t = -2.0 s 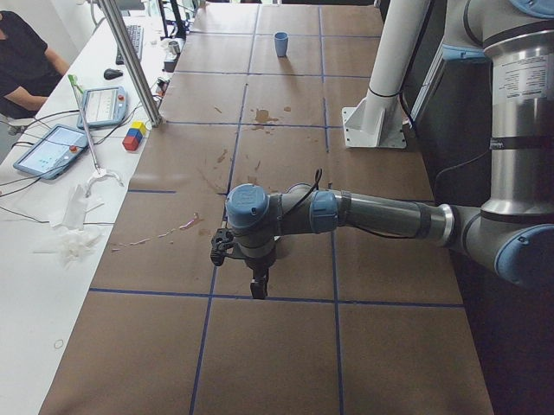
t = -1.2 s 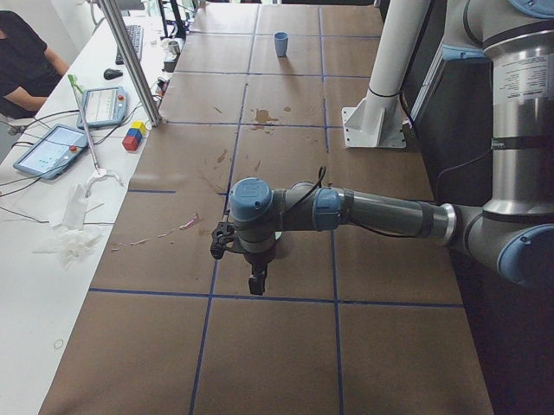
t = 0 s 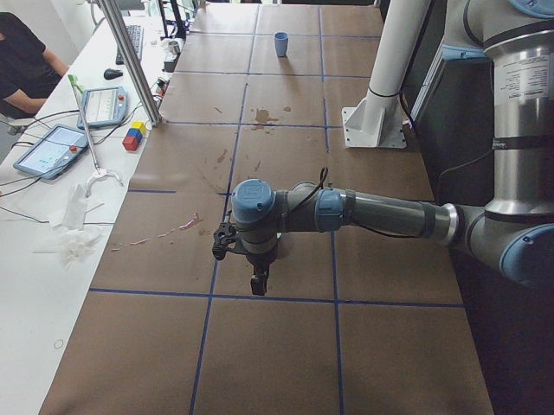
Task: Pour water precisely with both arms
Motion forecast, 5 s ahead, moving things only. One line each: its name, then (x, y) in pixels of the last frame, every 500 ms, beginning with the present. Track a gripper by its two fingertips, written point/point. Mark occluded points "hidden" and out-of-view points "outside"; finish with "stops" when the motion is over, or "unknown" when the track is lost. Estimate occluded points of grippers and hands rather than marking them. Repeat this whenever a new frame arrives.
robot's left gripper: (263, 291)/(269, 260) (261, 283)/(268, 252) (261, 272)/(266, 242) (262, 260)/(264, 233) (265, 258)/(266, 233) (266, 256)/(267, 233) (266, 256)/(267, 233) (268, 250)/(269, 240) (263, 232)/(263, 232) (263, 199)/(264, 199) (276, 163)/(276, 162)

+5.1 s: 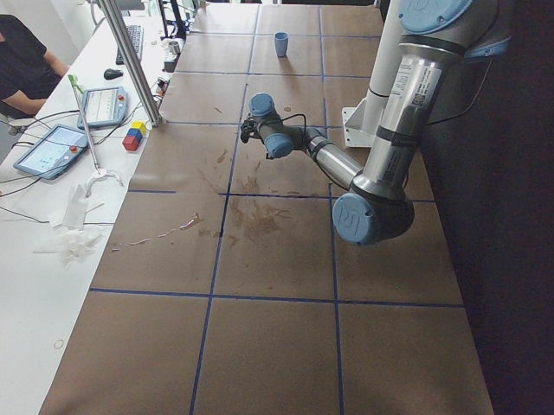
robot's left gripper: (277, 157)/(277, 156) (279, 135)/(279, 135) (276, 129)/(276, 129) (276, 130)/(276, 129) (277, 129)/(277, 129) (276, 131)/(277, 124) (276, 126)/(278, 110) (278, 127)/(280, 109) (280, 133)/(281, 114) (280, 138)/(282, 119) (279, 140)/(280, 121)
robot's right gripper: outside outside outside outside outside outside outside (297, 6)/(294, 1) (296, 18)/(293, 13) (296, 32)/(294, 25) (297, 41)/(295, 33)

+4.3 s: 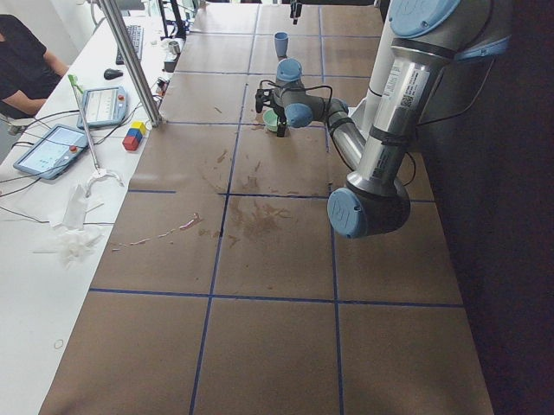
robot's right gripper: (296, 25)/(293, 19) (296, 38)/(294, 30) (298, 40)/(296, 31) (295, 37)/(294, 28) (296, 39)/(296, 30) (294, 41)/(294, 31) (292, 41)/(292, 31) (290, 41)/(291, 32) (289, 42)/(290, 32) (288, 44)/(288, 35) (288, 46)/(288, 37)

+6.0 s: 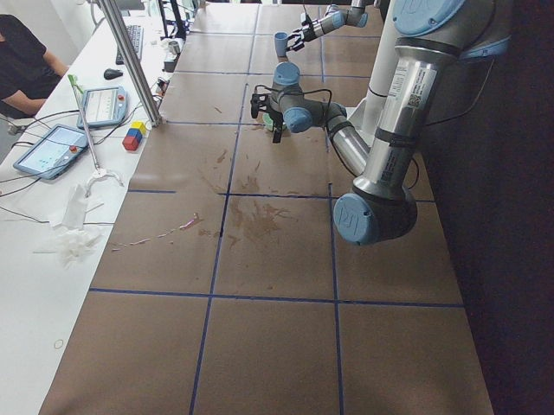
blue cup: (281, 44) (281, 44) (281, 44) (281, 44) (281, 44) (280, 44) (279, 44) (275, 45) (272, 45) (269, 48) (271, 59)
robot's left gripper: (276, 143)/(276, 123) (275, 143)/(276, 123) (275, 143)/(275, 123) (275, 142)/(275, 123) (274, 143)/(275, 123) (274, 143)/(275, 123) (274, 143)/(275, 123) (274, 143)/(274, 123) (273, 143)/(274, 124) (274, 150)/(274, 130) (278, 159)/(277, 139)
robot's right gripper: (288, 49)/(288, 39) (286, 49)/(287, 39) (284, 47)/(285, 36) (283, 48)/(283, 37) (282, 47)/(282, 37) (279, 48)/(280, 38) (278, 48)/(279, 39) (274, 44)/(275, 35) (272, 45)/(271, 35) (267, 54)/(266, 44) (264, 72)/(263, 60)

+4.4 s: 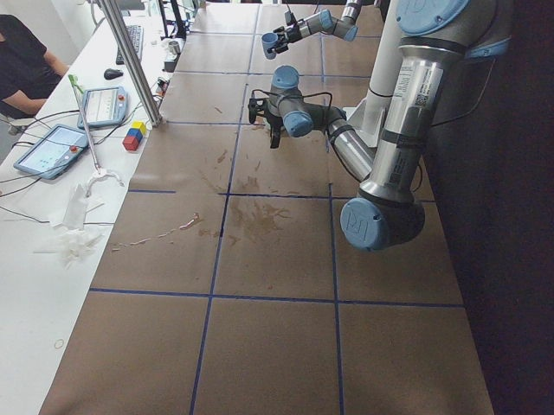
blue cup: (269, 46) (271, 58) (272, 70) (273, 81) (272, 85) stops
robot's left gripper: (273, 148)/(273, 129) (278, 158)/(277, 138) stops
robot's right gripper: (268, 52)/(267, 42) (264, 70)/(262, 58) (271, 85)/(268, 72) (274, 93)/(270, 79) (274, 97)/(270, 82) stops

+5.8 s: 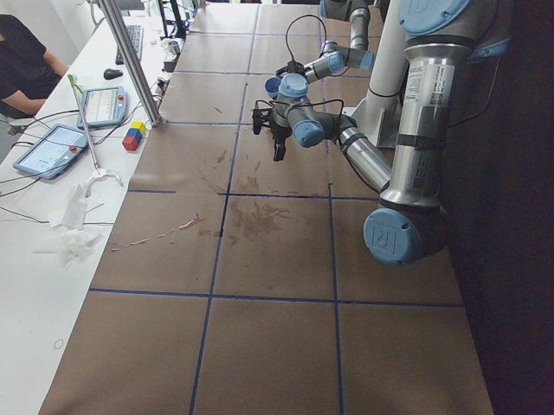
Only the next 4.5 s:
blue cup: (274, 86) (274, 71) (274, 55) (274, 43) stops
robot's right gripper: (274, 98)/(271, 83) (273, 76)/(274, 65) (269, 57)/(272, 48) (271, 46)/(275, 39) stops

